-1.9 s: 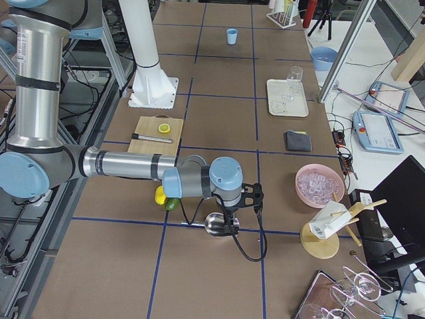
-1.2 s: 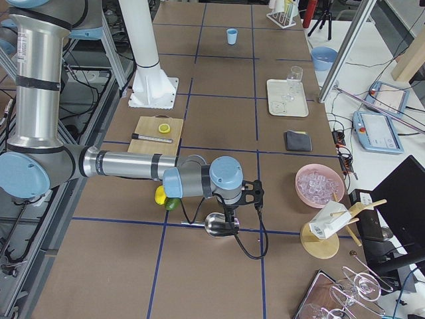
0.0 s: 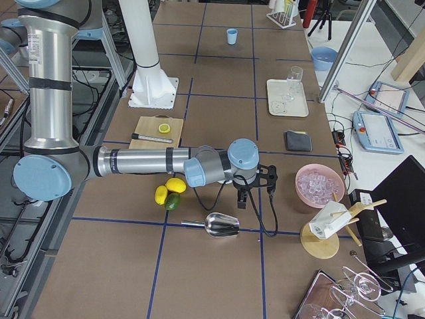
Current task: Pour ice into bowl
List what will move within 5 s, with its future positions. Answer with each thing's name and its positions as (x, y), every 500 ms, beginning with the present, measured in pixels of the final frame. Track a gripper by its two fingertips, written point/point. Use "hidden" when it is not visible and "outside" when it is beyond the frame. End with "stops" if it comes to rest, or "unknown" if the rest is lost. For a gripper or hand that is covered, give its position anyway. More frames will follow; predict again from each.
pale green bowl: (224, 173) (224, 173) (224, 173) (224, 173) (224, 168) (225, 162) (227, 147) (231, 120) (234, 94) (233, 81) (228, 77)
robot's left gripper: outside (237, 7)/(235, 13) (237, 10)/(235, 16) (236, 9)/(234, 16) (235, 9)/(233, 15) (235, 9)/(233, 15) (228, 18)/(226, 24) (222, 25)/(221, 31) (223, 28)/(223, 34) (227, 32)/(227, 38) (228, 34)/(229, 40)
robot's right gripper: (245, 181)/(242, 203) (243, 174)/(240, 195) (228, 170)/(225, 189) (225, 172)/(221, 190) (225, 177)/(222, 190) (221, 178)/(220, 179) (224, 164)/(223, 165) (234, 130)/(234, 131) (230, 99)/(230, 100) (226, 86)/(226, 86) (223, 81)/(223, 82)

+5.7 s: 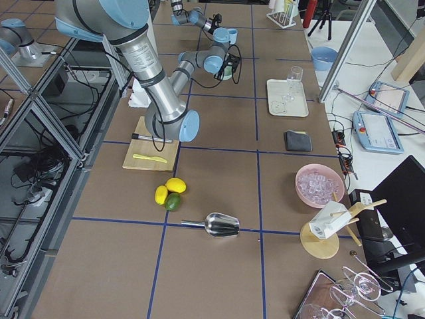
light blue cup: (232, 37) (232, 37) (233, 36) (236, 34) (241, 30) (244, 27) (241, 30) (238, 33) (233, 38) (228, 43) (227, 45)
robot's left gripper: (230, 36)/(230, 43) (232, 34)/(233, 40) (234, 36)/(235, 41) (238, 33)/(239, 38) (245, 27)/(245, 32) (246, 26)/(246, 31) (246, 26)/(245, 32) (241, 32)/(240, 40) (235, 39)/(233, 49) (233, 40)/(230, 50) (233, 40)/(230, 50)
robot's right gripper: (219, 79)/(219, 80) (216, 79)/(216, 80) (217, 78)/(216, 79) (218, 78)/(218, 79) (222, 77)/(222, 78) (225, 72)/(223, 78) (229, 67)/(225, 79) (231, 78)/(226, 91) (229, 85)/(225, 98) stops

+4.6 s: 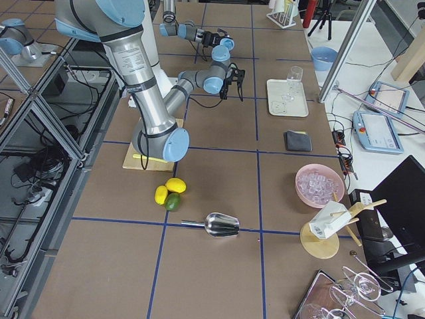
light blue cup: (226, 45) (227, 45) (228, 45) (228, 44) (229, 43) (229, 43) (229, 43) (228, 43) (228, 45) (227, 42) (233, 34)
robot's left gripper: (233, 40)/(230, 50) (233, 41)/(230, 50) (233, 42)/(231, 50) (233, 41)/(231, 48) (233, 40)/(232, 46) (233, 40)/(232, 46) (233, 38)/(232, 45) (233, 40)/(231, 48) (233, 42)/(229, 51) (233, 40)/(228, 49) (239, 32)/(235, 41)
robot's right gripper: (229, 85)/(225, 98) (229, 85)/(225, 99) (229, 84)/(225, 98) (229, 84)/(225, 97) (229, 83)/(225, 97) (229, 83)/(225, 96) (229, 82)/(225, 96) (229, 82)/(225, 96) (228, 82)/(225, 96) (228, 82)/(224, 96) (227, 76)/(223, 89)

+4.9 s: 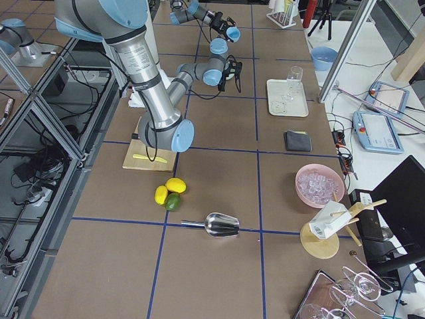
light blue cup: (232, 35) (236, 32) (239, 29) (242, 26) (242, 27) (238, 28) (233, 29) (232, 32) (233, 35) stops
pale green bowl: (226, 71) (226, 71) (226, 71) (226, 71) (227, 66) (230, 68) (232, 71) (233, 80) (232, 92) (231, 102) (230, 113)
robot's left gripper: (238, 33)/(233, 42) (242, 28)/(238, 36) (244, 25)/(241, 32) (245, 25)/(242, 32) (244, 26)/(241, 32) (241, 22)/(239, 27) (235, 28)/(234, 32) (234, 32)/(234, 37) stops
robot's right gripper: (227, 78)/(223, 91) (227, 69)/(224, 81) (225, 70)/(222, 82) (223, 76)/(222, 79) (224, 74)/(224, 75) (227, 69)/(227, 70) (227, 77)/(226, 77) (227, 90)/(227, 91) (226, 102)/(226, 102) (227, 113)/(227, 114) (226, 123)/(226, 124)

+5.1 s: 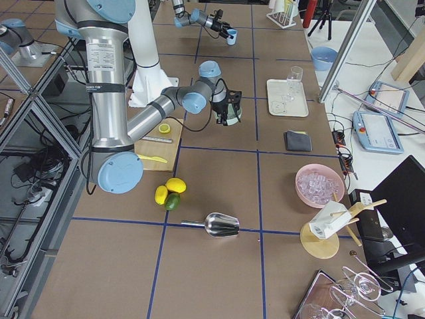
pale green bowl: (230, 114) (226, 124) (223, 136) (222, 152) (221, 169) (221, 176) (222, 178) hidden hidden hidden (222, 179)
robot's left gripper: (234, 31)/(233, 38) (234, 27)/(232, 33) (236, 25)/(233, 31) (241, 21)/(237, 28) (249, 13)/(245, 21) (256, 6)/(252, 15) (257, 4)/(253, 13) outside/(252, 6) outside/(244, 2) outside/(238, 4) outside
robot's right gripper: (226, 124)/(226, 125) (224, 132)/(224, 133) (222, 147)/(222, 148) (223, 172)/(223, 172) (222, 184)/(222, 185) (221, 182)/(221, 186) (228, 183)/(229, 199) (225, 193)/(229, 214) (217, 198)/(221, 221) (216, 204)/(219, 228) (215, 207)/(217, 231)

